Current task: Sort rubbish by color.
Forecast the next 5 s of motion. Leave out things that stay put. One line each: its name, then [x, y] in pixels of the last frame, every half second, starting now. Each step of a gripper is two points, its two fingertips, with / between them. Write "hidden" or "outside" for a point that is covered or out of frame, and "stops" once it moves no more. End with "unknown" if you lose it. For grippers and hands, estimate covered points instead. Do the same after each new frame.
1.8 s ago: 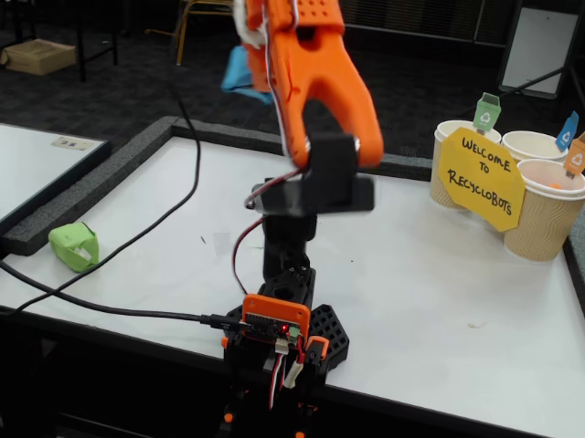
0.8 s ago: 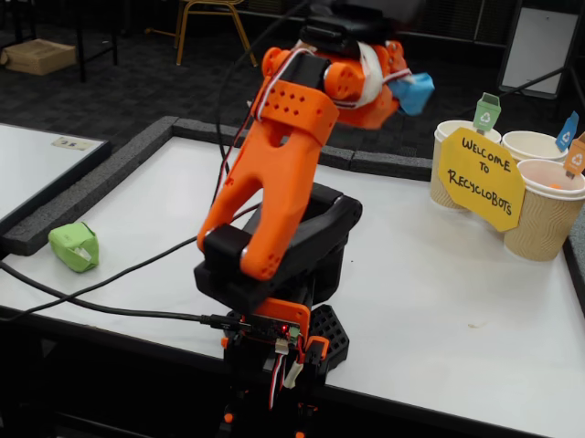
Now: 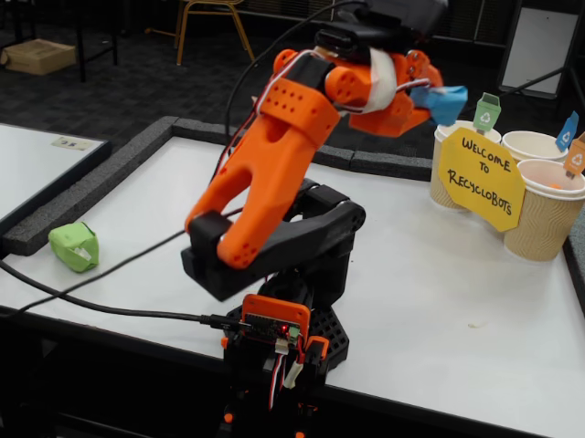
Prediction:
blue crumpled paper: [439, 103] [497, 104] [537, 108] [541, 106] [545, 105] [544, 120] [538, 148] stops
gripper: [434, 113]/[436, 108] [490, 115]/[493, 110] [528, 113]/[530, 109] [540, 113]/[543, 107] [538, 113]/[544, 102] [538, 113]/[548, 95] [496, 104]/[497, 100] [357, 77]/[357, 77] [288, 114]/[288, 114] [220, 136]/[220, 136] [182, 212]/[182, 212]

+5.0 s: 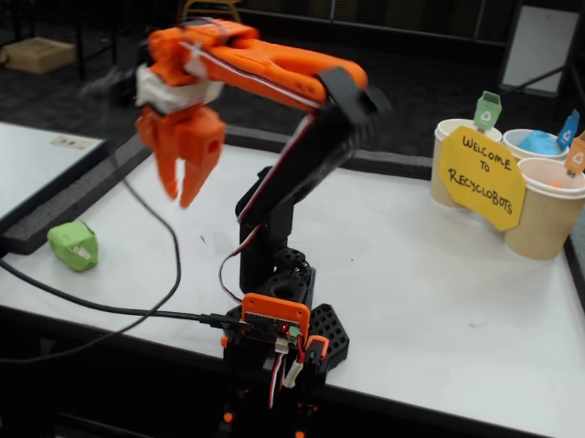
green crumpled paper: [74, 246] [74, 246] [74, 246] [74, 246] [74, 246] [74, 246] [84, 244] [96, 234] [120, 187] [167, 104] [263, 96]
gripper: [182, 212]/[182, 212] [109, 208]/[104, 207] [110, 239]/[91, 241] [66, 191]/[41, 189] [83, 214]/[58, 216] [88, 231]/[64, 234] [99, 236]/[77, 238] [99, 245]/[94, 245] [130, 186]/[125, 186] [177, 112]/[172, 109] [281, 102]/[278, 98]

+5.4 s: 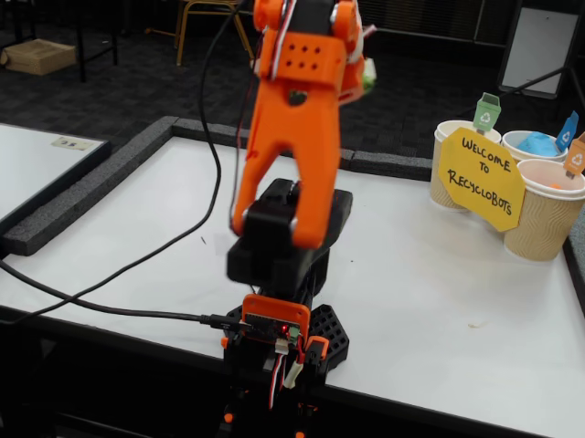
green crumpled paper: [347, 78] [388, 77] [426, 75] [464, 74] [458, 82] [463, 100] [467, 103] hidden hidden hidden hidden
gripper: [349, 92]/[348, 87] [389, 92]/[389, 87] [416, 95]/[416, 90] [468, 87]/[469, 82] [470, 92]/[470, 88] [475, 108]/[475, 105] [478, 109]/[479, 97] [475, 113]/[477, 97] [420, 64]/[420, 63] [360, 56]/[360, 56] [342, 69]/[342, 69]

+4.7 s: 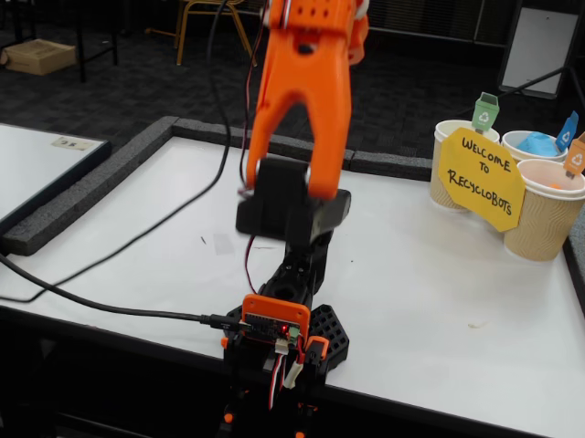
gripper: [347, 59]/[347, 59] [340, 76]/[340, 76] [242, 119]/[242, 119] [179, 160]/[179, 160] [272, 136]/[272, 136] [391, 166]/[391, 166] [428, 189]/[428, 189] [373, 169]/[373, 169] [335, 163]/[335, 163] [337, 194]/[337, 194] [351, 234]/[351, 234]

